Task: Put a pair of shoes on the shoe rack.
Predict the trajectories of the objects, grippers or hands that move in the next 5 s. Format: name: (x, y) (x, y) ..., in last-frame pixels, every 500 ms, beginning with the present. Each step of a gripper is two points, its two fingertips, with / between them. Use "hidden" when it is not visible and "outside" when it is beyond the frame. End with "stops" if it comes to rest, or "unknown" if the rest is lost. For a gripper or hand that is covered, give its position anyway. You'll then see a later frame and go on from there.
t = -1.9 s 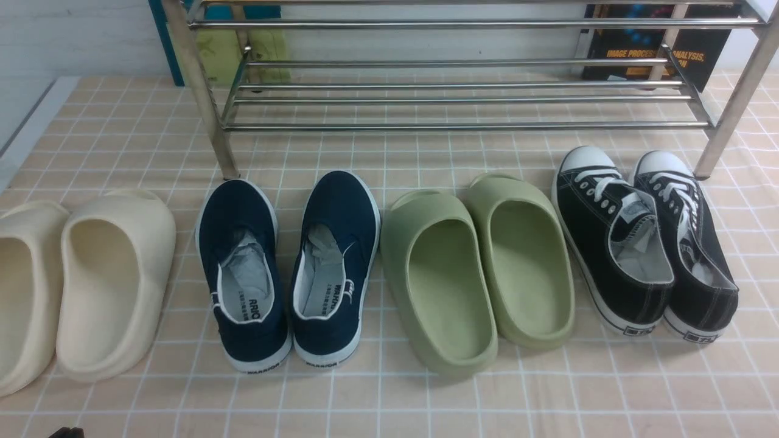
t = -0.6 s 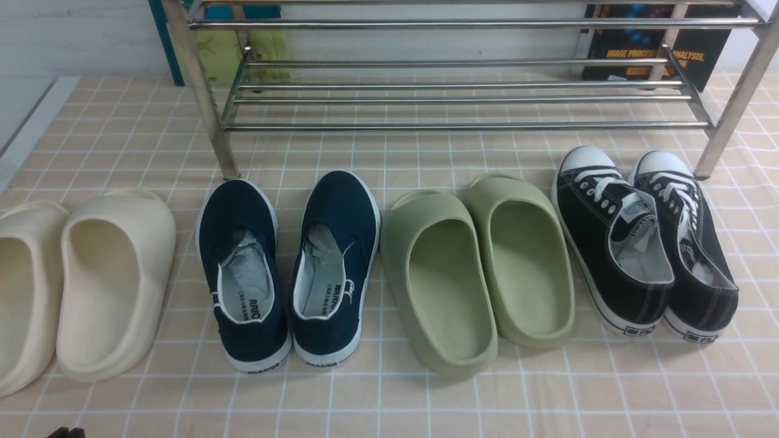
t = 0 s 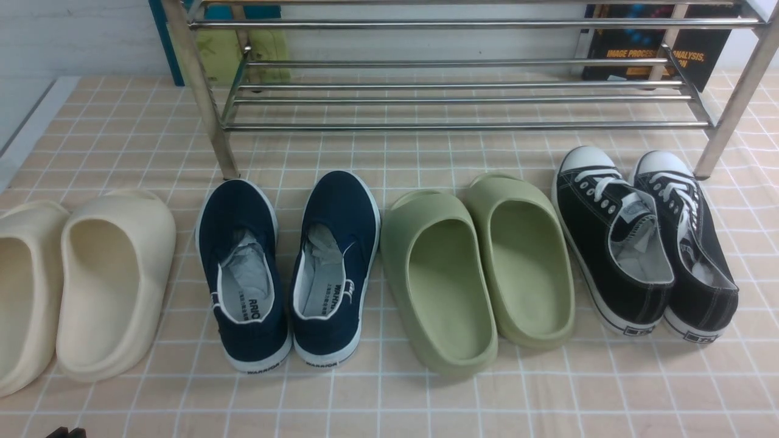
black lace-up sneaker: (613, 240) (613, 240) (613, 240) (613, 240) (613, 240) (613, 240) (629, 226) (635, 180) (590, 114) (558, 92) (557, 92)
robot's right gripper: outside outside outside outside (667, 252)/(671, 252) (615, 286)/(656, 274) (624, 287)/(627, 287) (638, 196)/(640, 195) (573, 143)/(574, 143) (531, 108)/(541, 105) (562, 59)/(605, 42)

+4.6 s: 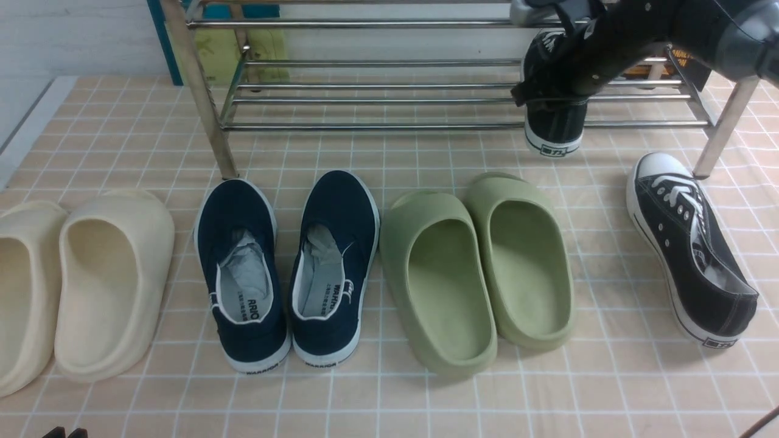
black lace-up sneaker: (691, 249) (691, 249) (691, 249) (687, 216) (673, 135) (650, 105) (644, 99) stops
robot's right gripper: (529, 105)/(546, 98) (591, 49)/(638, 34) (677, 285)/(728, 277) (686, 277)/(689, 277) (654, 154)/(657, 154) (625, 123)/(628, 123) (618, 110)/(643, 104) (628, 46)/(662, 40) outside (754, 271)/(755, 269) outside

